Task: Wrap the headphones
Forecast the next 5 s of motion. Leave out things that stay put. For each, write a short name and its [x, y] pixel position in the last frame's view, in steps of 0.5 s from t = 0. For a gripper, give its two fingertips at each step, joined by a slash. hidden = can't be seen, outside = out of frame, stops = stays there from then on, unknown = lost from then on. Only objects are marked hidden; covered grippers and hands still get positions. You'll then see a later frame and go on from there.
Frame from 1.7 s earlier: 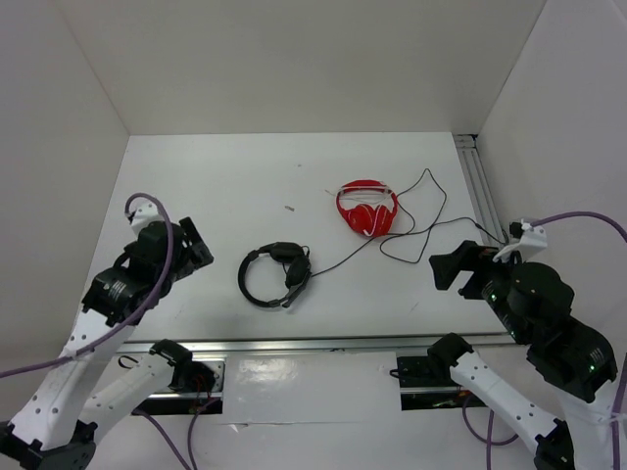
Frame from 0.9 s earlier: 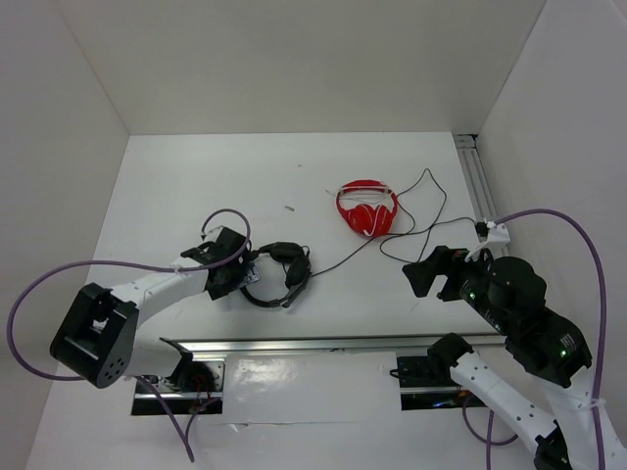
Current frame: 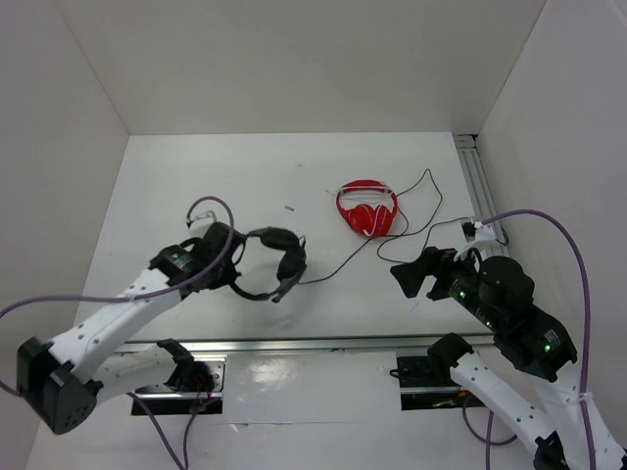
black wired headset: [268, 263] [214, 214] [221, 231] [220, 241] [221, 245] [239, 251] [243, 255] [247, 257] [246, 246] [238, 240] [244, 247]
robot's left gripper: [228, 275]/[230, 274] [167, 221]/[169, 221] [173, 225]/[175, 224] [178, 233]/[180, 233] [163, 237]/[165, 237] [189, 248]/[191, 248] [193, 246]/[195, 246] [205, 252]/[207, 252] [200, 254]/[201, 254] [191, 240]/[193, 240] [198, 249]/[199, 248]
robot's right gripper: [392, 266]/[422, 263] [350, 281]/[360, 259] [297, 275]/[311, 250] [290, 250]/[301, 237] [299, 251]/[299, 251] [320, 241]/[320, 241] [316, 263]/[316, 263] [324, 258]/[324, 258] [343, 248]/[343, 248] [335, 231]/[335, 231] [293, 244]/[294, 243]

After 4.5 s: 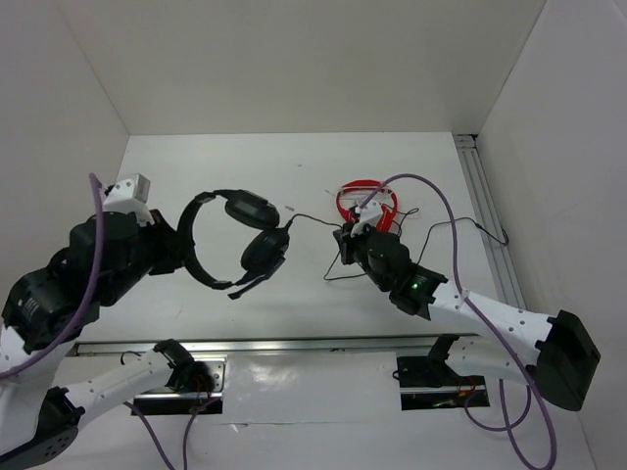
black wired headset: [237, 241] [245, 248] [255, 237] [244, 223] [227, 224] [223, 226] [228, 239] [245, 251] [268, 262] [274, 267] [286, 262]
robot's left gripper: [190, 240]/[192, 240] [201, 249]/[202, 249] [220, 249]/[221, 249] [214, 245]/[215, 244] [194, 255]/[195, 254] [191, 252]/[192, 251] [186, 263]/[187, 262] [203, 268]/[205, 267] [227, 267]/[229, 266] [229, 266]/[231, 266] [249, 260]/[251, 260]
robot's right gripper: [334, 232]/[334, 232] [292, 245]/[293, 244] [270, 268]/[270, 268] [249, 278]/[249, 278] [243, 303]/[243, 303] [238, 302]/[238, 302] [235, 300]/[235, 300] [252, 287]/[252, 287] [271, 277]/[271, 277] [286, 278]/[286, 278] [304, 246]/[304, 246]

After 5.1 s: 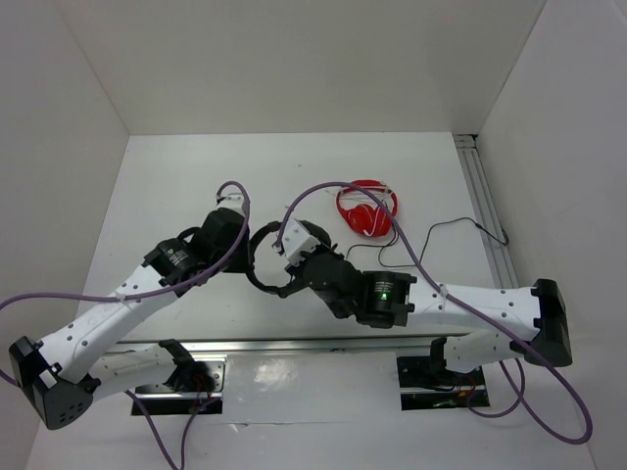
black wired headset: [289, 259] [287, 276] [290, 297] [285, 271] [280, 257] [267, 229] [244, 186] [227, 166] [222, 194] [256, 238] [283, 277]
robot's left gripper: [251, 259]/[253, 259] [248, 269]/[249, 269] [256, 282]/[257, 282] [241, 262]/[242, 262] [237, 249]/[239, 250] [220, 227]/[222, 227] [198, 195]/[200, 195] [181, 175]/[183, 174] [179, 209]/[181, 208] [218, 239]/[220, 239] [246, 262]/[248, 263]
robot's right gripper: [305, 242]/[306, 241] [318, 213]/[322, 210] [327, 188]/[332, 186] [306, 231]/[320, 218] [296, 247]/[305, 237] [299, 257]/[303, 252] [312, 273]/[312, 273] [300, 296]/[300, 296] [262, 323]/[262, 323] [257, 275]/[257, 275] [310, 241]/[310, 241]

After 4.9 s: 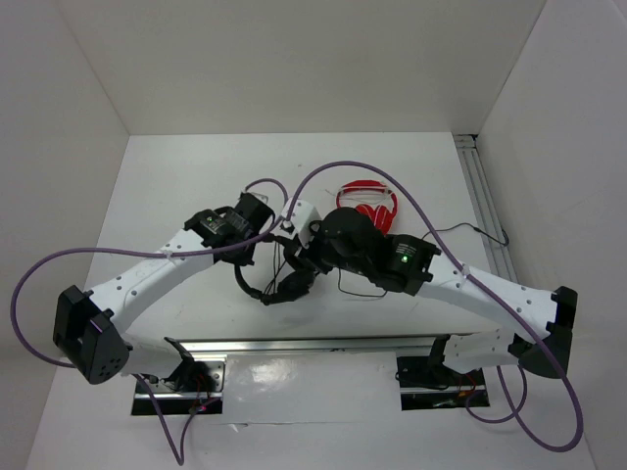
black wired headset: [277, 270] [277, 270] [256, 244] [238, 215] [242, 167] [229, 170] [233, 181] [240, 194] [258, 216] [283, 240] [267, 235]
robot's left gripper: [238, 257]/[240, 258] [261, 268]/[262, 268] [232, 239]/[234, 240] [184, 214]/[186, 214] [200, 155]/[202, 154] [188, 181]/[190, 181] [191, 193]/[192, 192] [199, 205]/[201, 204] [218, 212]/[220, 212] [241, 233]/[242, 234] [230, 224]/[231, 224]
robot's right gripper: [300, 247]/[300, 247] [329, 212]/[329, 212] [302, 231]/[305, 229] [287, 277]/[290, 275] [281, 314]/[281, 314] [264, 316]/[264, 316] [263, 292]/[263, 292] [271, 213]/[271, 213] [268, 182]/[268, 182] [299, 156]/[299, 156] [304, 150]/[304, 150]

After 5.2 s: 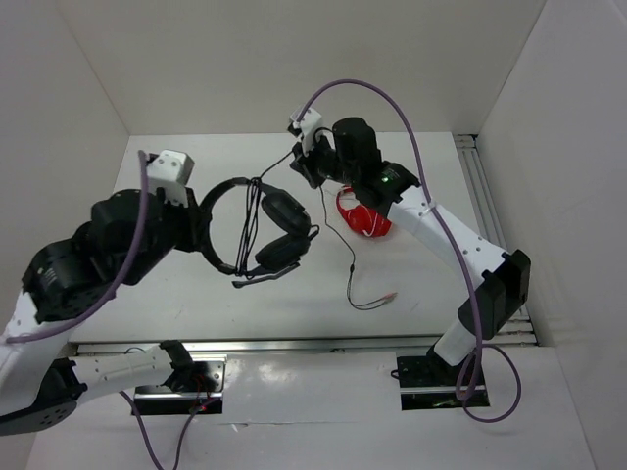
black wired headset: [258, 231] [236, 191] [255, 156] [230, 166] [243, 210] [278, 256] [286, 273] [255, 251] [242, 259] [237, 240] [235, 232]
robot's left gripper: [208, 213]/[210, 214] [188, 191]/[189, 191] [206, 160]/[207, 160] [179, 172]/[180, 171] [194, 205]/[196, 205] [240, 244]/[241, 245] [248, 258]/[249, 258] [206, 228]/[208, 229] [193, 235]/[195, 235] [187, 227]/[189, 228] [185, 221]/[187, 221]
robot's right gripper: [291, 166]/[291, 166] [260, 240]/[260, 240] [260, 284]/[260, 284] [258, 321]/[258, 321] [255, 271]/[255, 271] [292, 209]/[292, 209] [319, 187]/[319, 187] [286, 222]/[286, 222] [254, 244]/[254, 244] [252, 262]/[253, 260] [257, 270]/[259, 268]

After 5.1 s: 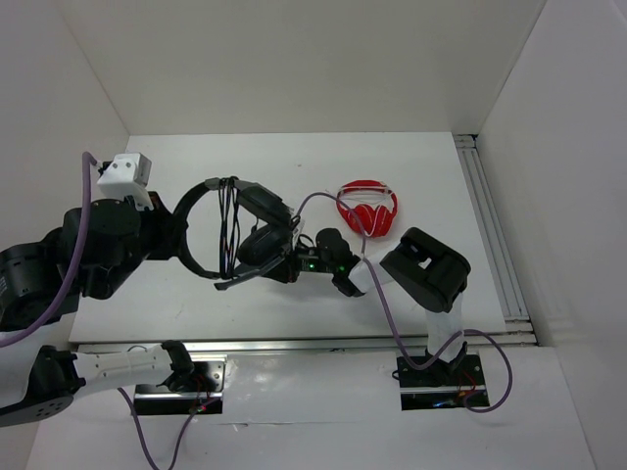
black wired headset: [234, 231] [230, 218] [222, 198] [222, 206] [254, 243] [274, 278] [280, 299] [279, 301] [280, 288] [281, 274] [279, 268]
robot's left gripper: [184, 221]/[186, 221] [174, 217]/[177, 216] [170, 194]/[171, 193] [175, 218]/[177, 217] [211, 239]/[213, 239] [237, 268]/[239, 269] [249, 278]/[251, 278] [244, 277]/[246, 278] [245, 265]/[247, 266] [241, 249]/[242, 250] [240, 250]/[242, 251]
robot's right gripper: [259, 273]/[261, 270] [261, 275]/[261, 274] [261, 308]/[263, 306] [252, 326]/[253, 324] [242, 307]/[244, 305] [265, 281]/[266, 279] [287, 260]/[288, 258] [297, 255]/[298, 253] [295, 249]/[298, 244] [305, 237]/[316, 223] [316, 230]/[341, 209]

